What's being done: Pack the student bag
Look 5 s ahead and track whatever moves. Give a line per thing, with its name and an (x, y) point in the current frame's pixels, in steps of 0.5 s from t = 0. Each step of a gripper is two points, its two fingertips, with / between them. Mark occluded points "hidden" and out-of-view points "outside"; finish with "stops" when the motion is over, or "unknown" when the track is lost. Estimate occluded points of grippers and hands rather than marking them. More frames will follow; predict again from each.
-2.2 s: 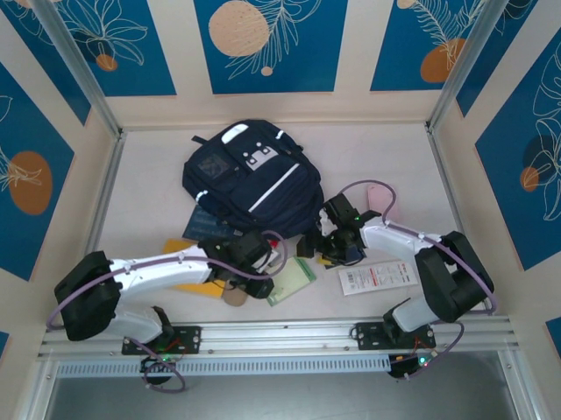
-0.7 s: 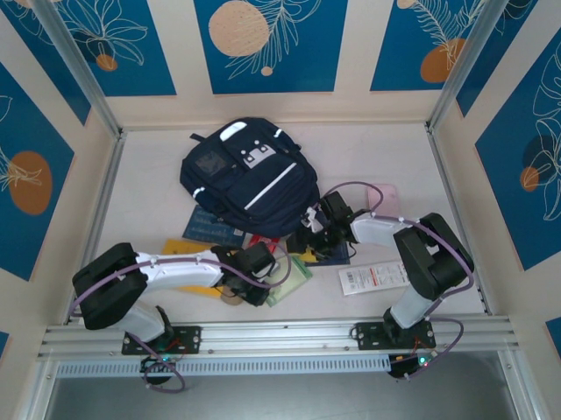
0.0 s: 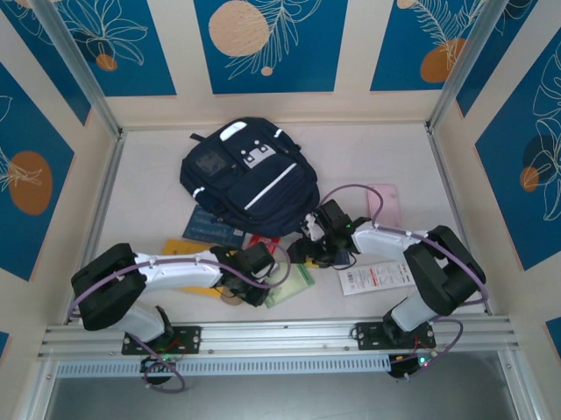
light green book: (286, 282) (288, 288) (287, 287) (291, 289) (285, 285) (286, 285) (299, 270) (311, 257) (312, 254) (311, 254) (307, 251)
robot's left gripper: (260, 299)/(261, 299) (260, 299)/(261, 299) (259, 299)/(260, 299) (260, 299)/(260, 299) (260, 299)/(260, 299) (260, 299)/(260, 299) (256, 288)/(267, 295) (271, 245)/(294, 252) (289, 252)/(301, 257) (294, 251)/(296, 252) (290, 250)/(291, 250)
robot's right gripper: (286, 263)/(301, 265) (298, 272)/(310, 280) (302, 270)/(312, 276) (302, 287)/(320, 291) (290, 283)/(303, 290) (292, 281)/(301, 288) (302, 275)/(305, 277) (316, 261)/(318, 262) stops

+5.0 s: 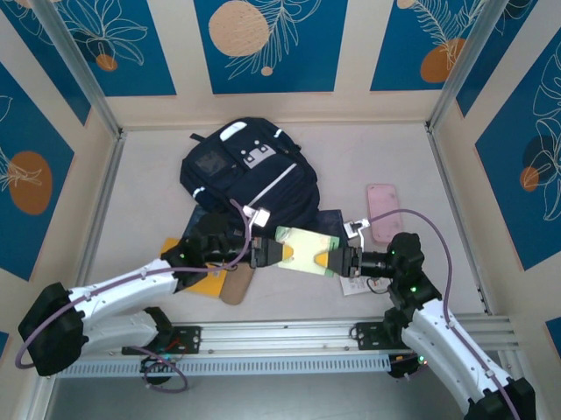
navy backpack: (251, 177) (251, 177) (251, 177) (251, 177) (251, 177) (252, 178) (254, 179) (256, 180) (259, 178) (252, 170) (245, 165)
light green book: (307, 251) (309, 250) (321, 247) (334, 244) (343, 239) (337, 229) (331, 218) (317, 199) (280, 173) hidden hidden
robot's left gripper: (290, 250)/(291, 250) (293, 250)/(294, 250) (273, 225)/(290, 231) (264, 171)/(290, 185) (268, 175)/(290, 188) (273, 189)/(288, 199) (276, 174)/(276, 174) (260, 149)/(260, 149) (261, 142)/(261, 142) (257, 134)/(257, 134) (237, 123)/(237, 123)
robot's right gripper: (316, 259)/(316, 259) (309, 259)/(309, 260) (329, 246)/(331, 247) (341, 249)/(345, 251) (344, 247)/(347, 249) (345, 243)/(349, 245) (343, 240)/(346, 242) (318, 203)/(321, 206) (272, 173)/(275, 176) (227, 160)/(242, 173) (244, 147)/(265, 159)

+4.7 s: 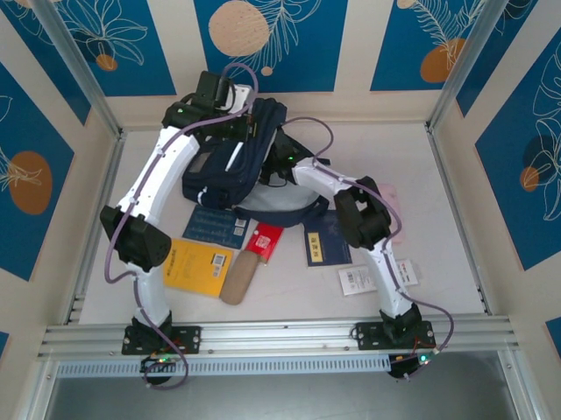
navy backpack: (249, 167) (242, 164) (236, 162) (231, 162) stops
navy book with yellow label: (326, 238) (326, 238) (326, 238) (326, 238) (324, 238) (316, 238) (307, 240) (306, 243) (307, 243) (310, 241) (314, 239)
robot's left gripper: (251, 129)/(251, 129) (234, 124)/(234, 124) (252, 135)/(268, 134) (273, 200)/(290, 198) (288, 234)/(306, 232) (288, 242)/(303, 240) (288, 241)/(294, 240) (288, 240)/(290, 240) (288, 239)/(289, 239) (296, 243)/(297, 242) (291, 246)/(302, 245)
robot's right gripper: (229, 158)/(248, 172) (263, 153)/(285, 163) (310, 191)/(335, 201) (326, 211)/(352, 223) (326, 221)/(350, 234) (311, 225)/(331, 238) (310, 227)/(328, 239) (310, 231)/(327, 245) (312, 227)/(325, 244) (305, 225)/(316, 240) (317, 239)/(318, 241)

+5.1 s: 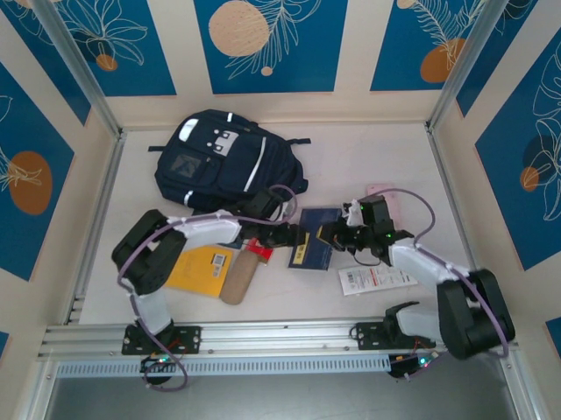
navy book with yellow label: (315, 239) (311, 231) (308, 227) (305, 226) (297, 220) (278, 201) (281, 198) (287, 203) (300, 209) (327, 227) (341, 237)
robot's left gripper: (288, 245)/(304, 243) (291, 223)/(305, 222) (292, 226)/(296, 228) (294, 230)/(295, 230) (281, 222)/(282, 222) (264, 205)/(264, 204) (272, 207)/(272, 207) (276, 211)/(276, 211) (277, 213)/(278, 212) (253, 209)/(274, 201) (244, 160)/(275, 158)
robot's right gripper: (317, 235)/(319, 236) (312, 221)/(313, 221) (315, 226)/(315, 226) (316, 227)/(316, 227) (321, 218)/(327, 221) (311, 219)/(315, 232) (301, 212)/(304, 222) (304, 207)/(305, 214) (304, 211)/(305, 212) (345, 232)/(346, 235) (348, 239)/(349, 241)

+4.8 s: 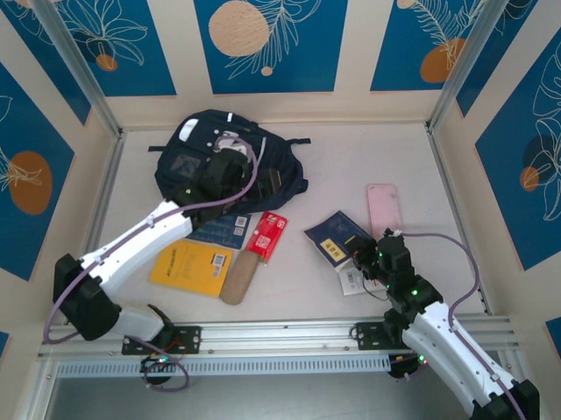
navy backpack: (231, 162) (231, 162) (231, 162) (231, 162) (241, 167) (260, 178) (270, 186) (276, 191) (276, 190) (265, 169) (255, 161)
navy book with yellow label: (340, 240) (343, 234) (343, 231) (342, 228) (336, 216) (321, 206) (307, 203) hidden hidden hidden hidden
robot's left gripper: (245, 181)/(272, 177) (246, 138)/(275, 139) (249, 157)/(275, 161) (266, 167)/(266, 167) (257, 137)/(257, 137) (265, 141)/(265, 141) (276, 149)/(276, 149) (280, 152)/(280, 152) (279, 151)/(279, 151) (271, 130)/(271, 130) (270, 131)/(284, 131)
robot's right gripper: (348, 241)/(349, 243) (351, 235)/(352, 237) (354, 233)/(355, 235) (352, 235)/(353, 236) (349, 214)/(350, 216) (338, 206)/(339, 207) (310, 199)/(312, 201) (282, 185)/(284, 187) (265, 177)/(279, 191) (291, 194)/(307, 203) (315, 224)/(332, 228)

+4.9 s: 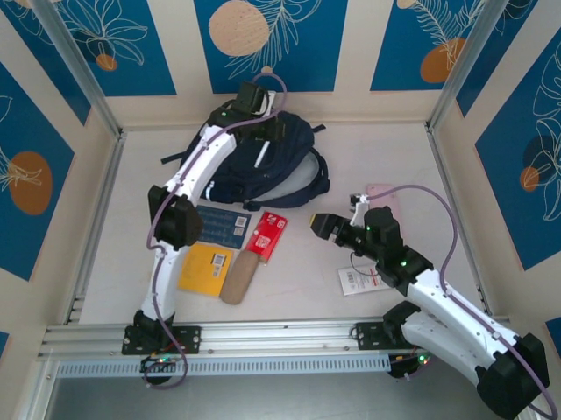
tan glasses case: (239, 277) (239, 277) (239, 277) (239, 277) (239, 277) (239, 277) (244, 276) (256, 252) (260, 242) stops
robot's left gripper: (270, 129)/(279, 130) (255, 137)/(273, 136) (201, 201)/(226, 196) (196, 232)/(221, 227) (222, 263)/(247, 268) (231, 264)/(254, 272) (242, 264)/(257, 269) (247, 239)/(262, 234) (250, 238)/(262, 225) stops
robot's right gripper: (312, 217)/(329, 222) (322, 227)/(339, 232) (325, 233)/(343, 238) (321, 242)/(339, 247) (315, 244)/(333, 249) (317, 246)/(335, 251) (320, 249)/(337, 253) (309, 256)/(326, 258) (282, 262)/(299, 256) (284, 257)/(299, 251) (281, 246)/(298, 241)

